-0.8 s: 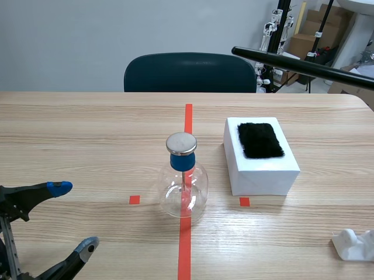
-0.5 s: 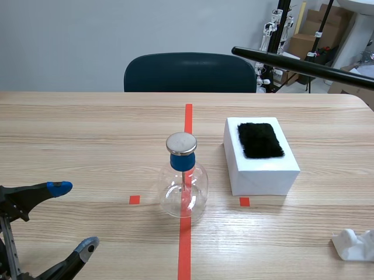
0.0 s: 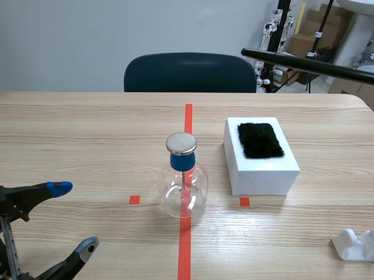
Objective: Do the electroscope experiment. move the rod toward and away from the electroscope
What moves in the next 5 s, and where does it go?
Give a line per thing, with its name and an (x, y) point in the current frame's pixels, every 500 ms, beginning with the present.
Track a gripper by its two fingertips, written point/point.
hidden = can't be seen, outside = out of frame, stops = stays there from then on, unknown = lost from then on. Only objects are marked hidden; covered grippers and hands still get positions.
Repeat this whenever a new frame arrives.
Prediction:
black rod: (313, 66) (310, 30) (282, 45) (265, 71) (255, 77) (286, 58) (319, 68) (334, 93) (340, 82) (342, 76) (342, 76)
robot's right gripper: outside outside outside (328, 47)/(328, 39) (316, 55)/(316, 48) (362, 44)/(366, 34) outside outside outside outside outside

